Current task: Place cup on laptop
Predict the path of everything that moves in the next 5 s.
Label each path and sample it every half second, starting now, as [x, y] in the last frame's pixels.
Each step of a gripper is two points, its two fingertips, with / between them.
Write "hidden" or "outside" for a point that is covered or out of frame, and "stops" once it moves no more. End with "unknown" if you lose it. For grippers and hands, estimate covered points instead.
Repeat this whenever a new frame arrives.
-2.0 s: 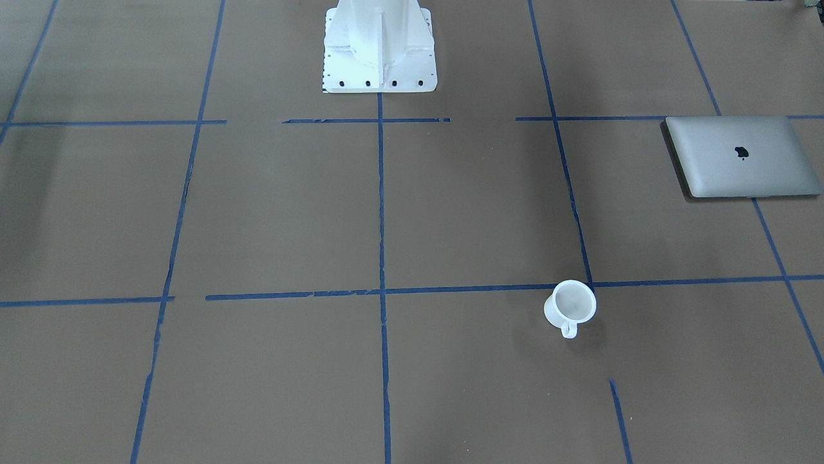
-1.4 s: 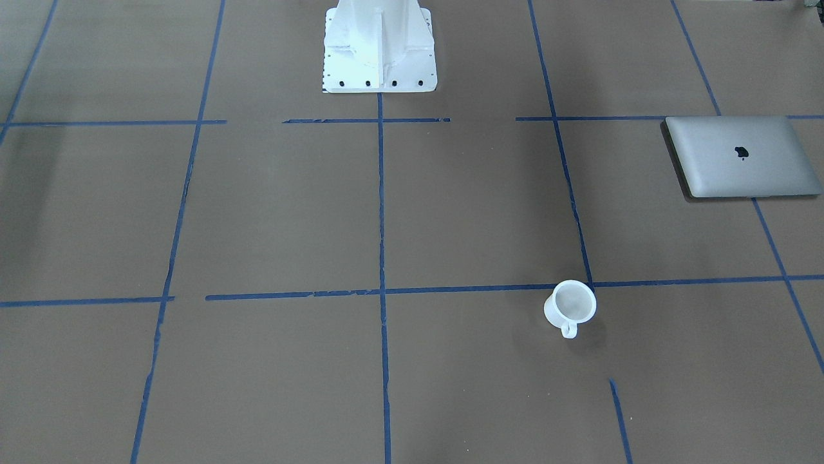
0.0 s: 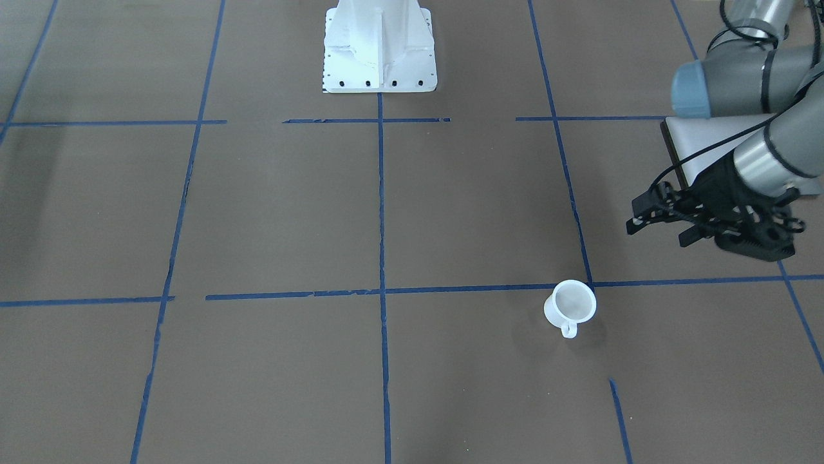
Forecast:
white cup with handle: [570, 307] [570, 307] [570, 307] [570, 307] [570, 307] [624, 268] [690, 217] [749, 155] [760, 146] stops
robot's left gripper: [682, 238]/[634, 226] [624, 309]/[574, 307] [597, 328]/[549, 327] [595, 334]/[550, 333] [576, 336]/[562, 335] [611, 338]/[603, 338] [698, 251]/[690, 251] [752, 186]/[745, 187] [766, 171]/[760, 172] stops

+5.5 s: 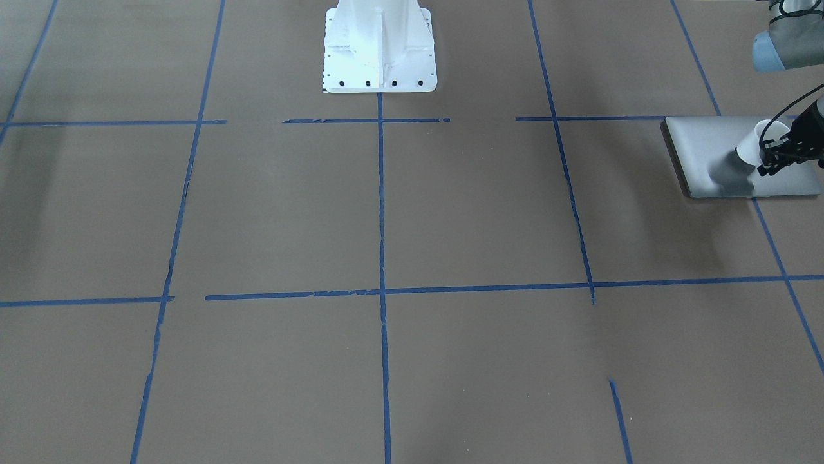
robot's left gripper: [766, 172]/[759, 172] [770, 171]/[755, 172] [790, 160]/[751, 158] outside outside outside outside outside outside outside outside

